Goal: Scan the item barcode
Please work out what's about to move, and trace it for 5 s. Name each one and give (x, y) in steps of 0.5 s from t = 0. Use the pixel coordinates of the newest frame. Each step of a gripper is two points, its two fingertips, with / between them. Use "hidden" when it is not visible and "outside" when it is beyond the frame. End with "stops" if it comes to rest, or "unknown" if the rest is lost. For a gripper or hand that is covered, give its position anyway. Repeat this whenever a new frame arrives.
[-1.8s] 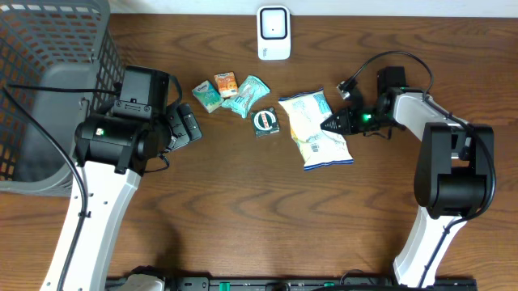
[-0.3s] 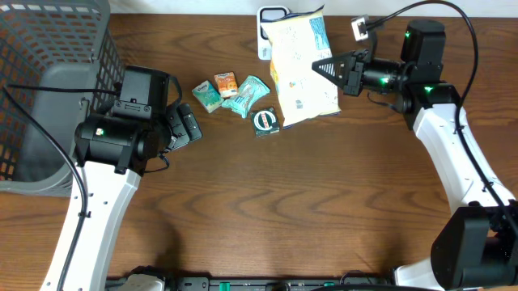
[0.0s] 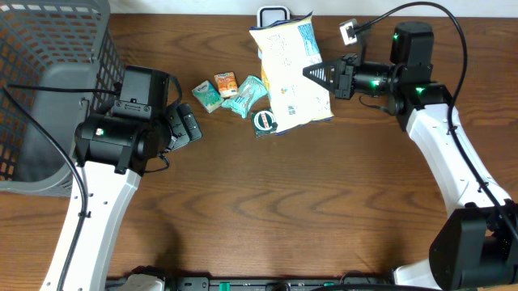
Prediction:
yellow and white snack bag: (292, 75) (289, 76) (287, 77) (290, 82) (291, 82) (321, 92) (364, 103) (340, 117) (321, 128) (321, 127) (317, 117)
robot's right gripper: (305, 71)/(305, 71) (301, 72)/(301, 72) (300, 73)/(300, 73) (302, 77)/(302, 77) (303, 77)/(303, 77) (330, 88)/(330, 88) (366, 101)/(366, 101) (318, 126)/(335, 113) (288, 110)/(322, 91) (305, 119)/(336, 111) (312, 125)/(322, 122)

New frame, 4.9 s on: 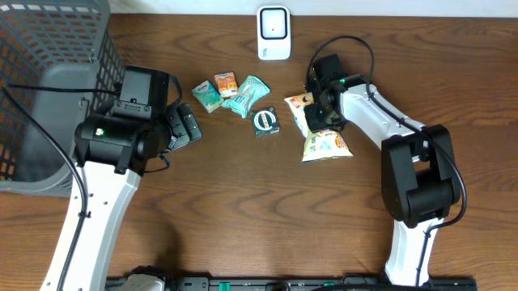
yellow and white snack bag: (320, 126) (304, 80) (290, 41) (283, 30) (276, 20) (355, 19) (456, 56) (483, 65) stops
robot's right gripper: (311, 126)/(323, 122) (311, 96)/(311, 96) (289, 16)/(289, 16) outside outside (362, 2)/(362, 2) (449, 63)/(491, 54) (382, 62)/(418, 56) (291, 97)/(316, 94) (250, 95)/(273, 90) (250, 85)/(270, 87)

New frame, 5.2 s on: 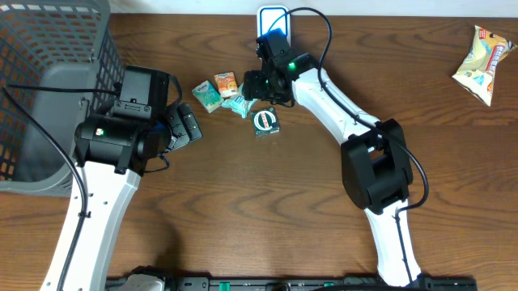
light teal wipes packet: (247, 95) (247, 95) (247, 95) (247, 95) (247, 95) (248, 95) (248, 94) (286, 94) (314, 114) (323, 129) (323, 129)
robot's right gripper: (244, 91)/(266, 93) (242, 92)/(273, 95) (247, 87)/(274, 89) (249, 85)/(270, 88) (242, 90)/(262, 93) (243, 92)/(262, 95) (256, 94)/(256, 94) (295, 88)/(295, 88) (317, 110)/(317, 110) (320, 122)/(335, 120) (307, 120)/(324, 115)

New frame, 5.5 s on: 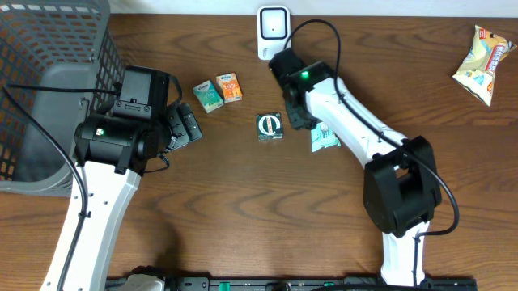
light teal wipes packet: (323, 129) (323, 129) (325, 127) (321, 124) (309, 120) (316, 128) (310, 127) (303, 129) stops
robot's right gripper: (306, 119)/(326, 113) (302, 126)/(319, 121) (318, 130)/(327, 127) (313, 122)/(313, 122) (296, 114)/(296, 114) (325, 122)/(332, 127) (347, 108)/(356, 116) (310, 118)/(322, 120) (301, 123)/(322, 122) (299, 119)/(317, 118) (283, 125)/(301, 121)

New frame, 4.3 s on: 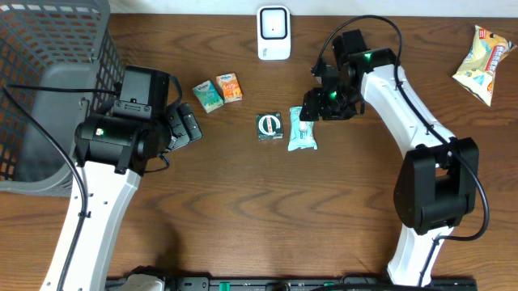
light teal wipes packet: (303, 129) (303, 129) (303, 129) (305, 128) (308, 128) (305, 125) (306, 124) (315, 131) (319, 133) stops
robot's right gripper: (302, 118)/(320, 118) (288, 124)/(306, 121) (287, 124)/(306, 119) (290, 130)/(308, 124) (302, 130)/(314, 126) (305, 128)/(308, 127) (296, 120)/(298, 120) (315, 128)/(327, 136) (329, 126)/(342, 134) (307, 137)/(307, 137) (325, 153)/(325, 153)

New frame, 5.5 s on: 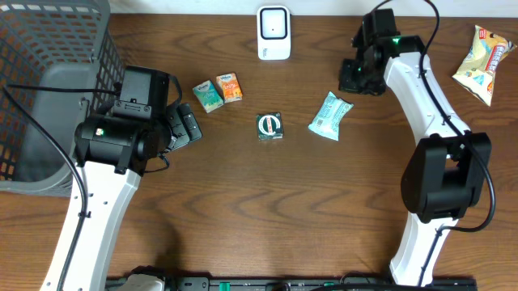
light teal wipes packet: (330, 116) (329, 116) (328, 116) (328, 114) (329, 113) (329, 113) (328, 110) (326, 102) (324, 94) (306, 87) (289, 83)
robot's right gripper: (347, 87)/(347, 87) (343, 109)/(343, 109) (348, 118)/(348, 118) (343, 105)/(343, 105) (337, 95)/(352, 97) (324, 101)/(343, 105) (329, 105)/(342, 109) (328, 109)/(328, 110) (325, 97)/(325, 97) (300, 82)/(300, 82) (287, 73)/(287, 73)

